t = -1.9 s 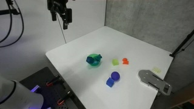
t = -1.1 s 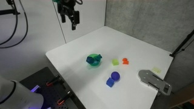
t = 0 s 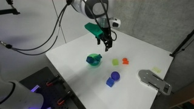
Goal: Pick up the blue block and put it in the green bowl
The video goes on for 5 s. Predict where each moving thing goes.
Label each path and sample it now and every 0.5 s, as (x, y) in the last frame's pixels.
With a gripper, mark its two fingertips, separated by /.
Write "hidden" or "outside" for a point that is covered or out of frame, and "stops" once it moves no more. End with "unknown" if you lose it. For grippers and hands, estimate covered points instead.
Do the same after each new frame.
blue block: (110, 82) (110, 82) (110, 82) (110, 82) (110, 82) (110, 82) (110, 82) (110, 82) (110, 80) (108, 71) (104, 63)
purple textured ball: (115, 76) (115, 76) (115, 76) (115, 76) (115, 76) (115, 76) (115, 76) (115, 76) (115, 75) (116, 74) (120, 73)
gripper: (106, 51)/(99, 45) (114, 58)/(108, 52) (115, 61)/(108, 54) (113, 73)/(107, 66) (113, 80)/(107, 73) (114, 83)/(107, 77) (115, 84)/(107, 77) (114, 84)/(107, 78) (113, 82)/(109, 79) (111, 72)/(108, 69) (107, 61)/(104, 58)

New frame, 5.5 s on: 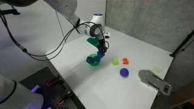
blue block: (101, 54) (97, 51) (94, 51) (93, 53) (92, 54) stops
gripper: (103, 55)/(100, 52) (99, 50)/(96, 49) (95, 51)/(93, 50) (94, 53)/(92, 52) (94, 55)/(92, 53) (96, 56)/(91, 52) (97, 55)/(92, 51) (98, 51)/(93, 47) (99, 48)/(92, 44) (98, 42)/(91, 38) (97, 38)/(88, 33)

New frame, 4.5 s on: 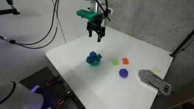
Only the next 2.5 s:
gripper: (98, 42)/(91, 37) (97, 38)/(87, 33) (91, 39)/(80, 33) (83, 36)/(74, 31) (76, 33)/(69, 29) (75, 35)/(69, 29)

